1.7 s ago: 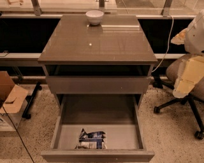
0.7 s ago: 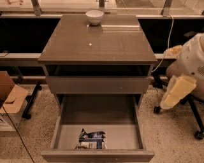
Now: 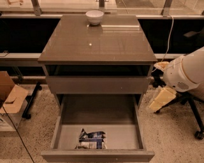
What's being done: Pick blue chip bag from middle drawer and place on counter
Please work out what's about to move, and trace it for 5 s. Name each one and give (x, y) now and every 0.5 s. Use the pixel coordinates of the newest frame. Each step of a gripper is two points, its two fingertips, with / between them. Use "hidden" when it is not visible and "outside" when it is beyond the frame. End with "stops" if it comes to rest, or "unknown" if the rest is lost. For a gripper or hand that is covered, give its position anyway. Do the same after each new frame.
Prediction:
robot gripper with yellow fingers: (149, 110)/(154, 65) (138, 115)/(144, 71) (130, 120)/(136, 78) (124, 125)/(130, 86) (117, 131)/(123, 93) (110, 132)/(115, 99) (106, 136)/(110, 105) (102, 138)/(107, 109) (98, 139)/(103, 111) (95, 140)/(99, 113) (91, 143)/(95, 116)

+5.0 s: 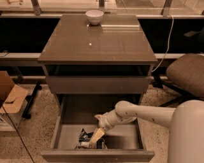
blue chip bag: (91, 141) (91, 141) (91, 140) (90, 139) (92, 134) (96, 124) (102, 109) (108, 89) (112, 64) (113, 56) (113, 48)
robot gripper with yellow fingers: (91, 143)/(95, 116) (90, 144)/(93, 122) (89, 143)/(92, 126) (89, 141)/(91, 129) (90, 134)/(93, 126) (96, 125)/(98, 117) (102, 111)/(104, 102) (108, 92)/(109, 82) (112, 67)/(114, 56) (113, 58)/(114, 48) (113, 50)/(115, 40)

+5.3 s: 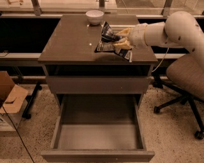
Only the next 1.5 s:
blue chip bag: (114, 42) (113, 38) (112, 39) (112, 39)
robot gripper with yellow fingers: (113, 45)/(115, 35) (113, 39)/(114, 29) (111, 39)/(114, 30) (110, 40)/(114, 31)

